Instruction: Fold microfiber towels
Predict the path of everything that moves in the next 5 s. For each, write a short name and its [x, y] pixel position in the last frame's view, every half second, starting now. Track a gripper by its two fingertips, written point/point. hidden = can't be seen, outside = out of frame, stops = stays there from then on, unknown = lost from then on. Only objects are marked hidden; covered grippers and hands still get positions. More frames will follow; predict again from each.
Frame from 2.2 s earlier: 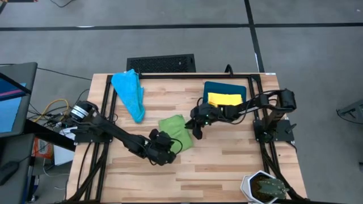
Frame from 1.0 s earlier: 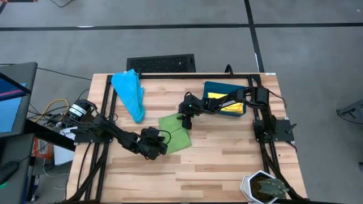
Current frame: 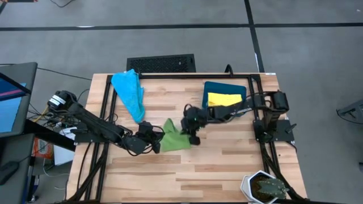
green microfiber towel: [173, 137] [173, 144] [174, 147] [175, 149] [175, 149] [174, 152] stops
robot's left gripper: [165, 134]/[165, 134] [163, 133]/[163, 133] [163, 132]/[163, 132] [167, 134]/[167, 134] [175, 138]/[175, 138] [170, 149]/[170, 149] [166, 148]/[166, 148] [166, 146]/[166, 146] [172, 145]/[172, 145] [165, 145]/[165, 145] [163, 146]/[163, 146]
robot's right gripper: [180, 134]/[180, 133] [182, 148]/[181, 147] [179, 155]/[179, 153] [177, 156]/[175, 150] [183, 144]/[184, 139] [180, 158]/[180, 154] [179, 156]/[179, 152] [181, 162]/[181, 158] [178, 160]/[178, 156] [176, 167]/[176, 163] [179, 163]/[179, 159]

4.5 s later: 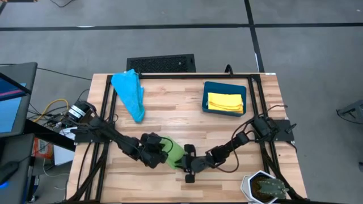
green microfiber towel: [172, 152] [172, 153] [172, 154] [172, 154] [172, 154] [173, 154] [172, 153] [161, 148] [160, 148] [163, 149] [166, 149]
robot's left gripper: [165, 145]/[165, 145] [163, 146]/[163, 146] [163, 148]/[163, 148] [163, 146]/[163, 146] [163, 142]/[163, 142] [174, 160]/[174, 160] [175, 164]/[175, 164] [156, 159]/[156, 159] [154, 146]/[154, 146] [149, 138]/[149, 138] [164, 136]/[164, 136]
robot's right gripper: [176, 167]/[176, 163] [179, 163]/[179, 159] [181, 146]/[185, 137] [174, 153]/[178, 144] [176, 152]/[177, 145] [174, 148]/[177, 138] [183, 138]/[184, 127] [178, 137]/[176, 126] [172, 129]/[171, 118] [173, 126]/[172, 115] [173, 131]/[172, 121]

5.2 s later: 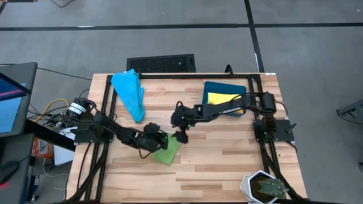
green microfiber towel: [167, 150] [167, 151] [167, 151] [166, 149] [164, 148] [163, 147] [163, 146] [163, 136] [171, 112] [191, 108] [210, 103]
robot's left gripper: [168, 134]/[168, 134] [167, 137]/[167, 137] [167, 141]/[167, 141] [168, 145]/[168, 145] [165, 145]/[165, 145] [165, 145]/[165, 145] [165, 144]/[165, 144] [147, 120]/[147, 120] [133, 104]/[133, 104] [130, 102]/[130, 102] [129, 100]/[129, 100]
robot's right gripper: [173, 137]/[173, 127] [172, 137]/[172, 128] [171, 137]/[172, 127] [172, 136]/[172, 127] [167, 138]/[167, 128] [166, 138]/[166, 129] [169, 141]/[169, 136] [169, 130]/[169, 129] [177, 98]/[178, 98] [204, 87]/[205, 87] [228, 93]/[229, 93]

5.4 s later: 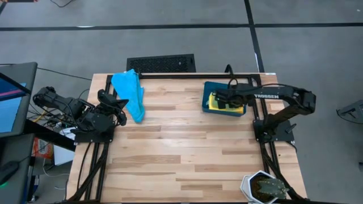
blue microfiber towel: [130, 93] [130, 93] [130, 93] [130, 93] [130, 93] [131, 95] [135, 99] [145, 116] [160, 143] [162, 147] [161, 147]
robot's left gripper: [129, 100]/[129, 100] [129, 100]/[129, 100] [129, 100]/[129, 100] [130, 104]/[130, 104] [137, 119]/[140, 123] [136, 120]/[140, 124] [142, 123]/[142, 123] [161, 137]/[161, 137] [160, 153]/[160, 153] [152, 158]/[152, 158] [150, 162]/[150, 162]
robot's right gripper: [234, 104]/[236, 104] [232, 97]/[241, 96] [223, 98]/[232, 98] [220, 93]/[228, 94] [225, 79]/[232, 78] [225, 83]/[231, 82] [222, 92]/[227, 90] [211, 106]/[216, 101] [187, 141]/[188, 131] [182, 155]/[182, 146] [174, 154]/[175, 145]

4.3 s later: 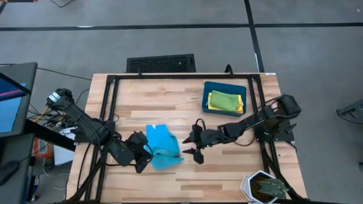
blue microfiber towel: [162, 147] [161, 147] [161, 147] [161, 147] [161, 147] [163, 143] [166, 133] [170, 122] [176, 128] [173, 141] [174, 129]
robot's left gripper: [153, 156]/[153, 156] [151, 160]/[151, 160] [148, 163]/[148, 163] [148, 162]/[148, 162] [148, 161]/[148, 161] [148, 159]/[148, 159] [148, 158]/[148, 158] [140, 139]/[140, 139] [140, 132]/[140, 132] [142, 148]/[142, 148] [137, 117]/[137, 117]
robot's right gripper: [183, 152]/[183, 143] [178, 156]/[178, 147] [174, 143]/[176, 134] [173, 136]/[174, 127] [173, 138]/[174, 130] [172, 137]/[174, 131] [173, 124]/[174, 124] [206, 94]/[206, 94] [211, 119]/[211, 119] [214, 133]/[214, 133] [216, 104]/[216, 104]

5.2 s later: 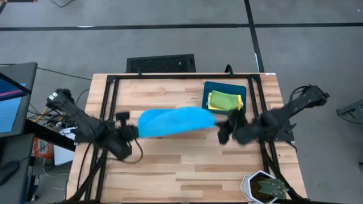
blue microfiber towel: [175, 121] [179, 151] [178, 149] stops
robot's left gripper: [136, 130]/[136, 130] [143, 167]/[143, 167] [141, 158]/[141, 158] [146, 151]/[146, 151] [146, 149]/[146, 150] [141, 143]/[144, 148] [143, 143]/[147, 148] [154, 146]/[156, 152] [151, 143]/[152, 148] [142, 141]/[145, 146] [146, 138]/[150, 142]
robot's right gripper: [215, 122]/[215, 122] [218, 156]/[218, 156] [212, 141]/[212, 141] [210, 137]/[211, 137] [208, 139]/[211, 137] [206, 136]/[212, 131] [205, 134]/[211, 129] [205, 133]/[211, 128] [205, 133]/[211, 128] [201, 136]/[207, 130] [197, 140]/[202, 134]

